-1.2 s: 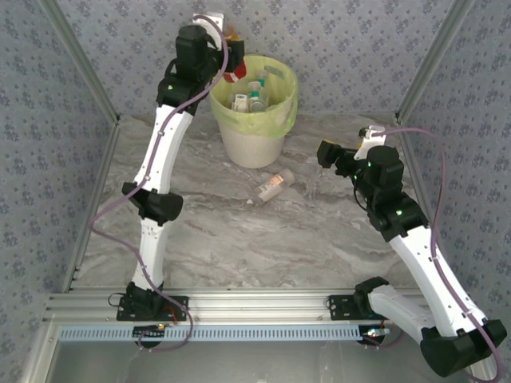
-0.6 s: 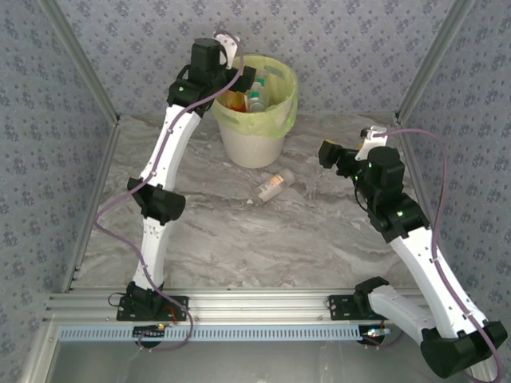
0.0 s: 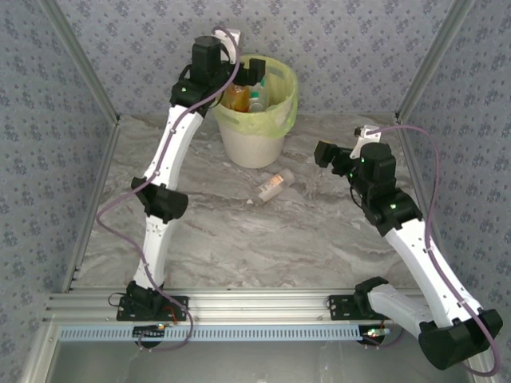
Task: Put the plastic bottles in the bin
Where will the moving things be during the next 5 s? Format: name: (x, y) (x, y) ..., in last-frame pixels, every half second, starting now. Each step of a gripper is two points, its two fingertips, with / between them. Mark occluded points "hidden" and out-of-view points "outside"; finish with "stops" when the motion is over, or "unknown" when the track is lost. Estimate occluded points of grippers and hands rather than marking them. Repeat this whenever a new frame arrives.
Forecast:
amber drink bottle with red label: (236, 96) (243, 99) (252, 102) stops
clear bottle with orange and white label: (271, 187) (271, 187) (271, 187) hidden hidden hidden hidden hidden (239, 70) (239, 77) (239, 83)
robot's left gripper: (232, 58)/(260, 62) (244, 47)/(270, 48) (226, 62)/(256, 66) (237, 125)/(264, 138) (251, 177)/(275, 191) (264, 179)/(284, 191) (269, 185)/(278, 190) (265, 146)/(271, 150) (236, 59)/(246, 62) (236, 60)/(245, 64) (226, 51)/(256, 63)
robot's right gripper: (323, 143)/(354, 148) (317, 146)/(346, 151) (305, 150)/(333, 155) (291, 167)/(313, 182) (306, 165)/(324, 186) (325, 167)/(343, 189) (330, 170)/(349, 191) (335, 169)/(356, 189) (337, 164)/(358, 185) (342, 166)/(363, 187) (343, 166)/(365, 188)

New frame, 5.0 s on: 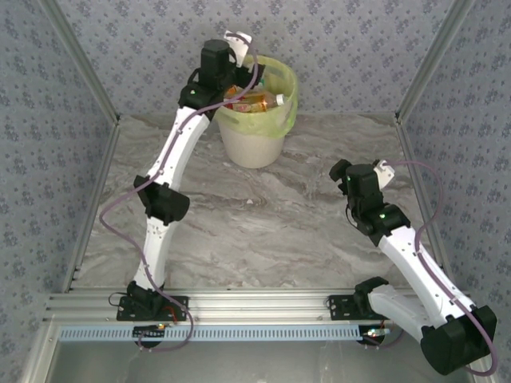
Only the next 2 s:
robot's left gripper: (227, 51)/(256, 63) (184, 48)/(219, 55) (151, 117)/(186, 117) (129, 202)/(158, 196) (139, 191)/(166, 186)
robot's right gripper: (343, 166)/(365, 188) (349, 167)/(377, 182) (358, 175)/(387, 186) (352, 179)/(380, 186) (347, 179)/(375, 183)

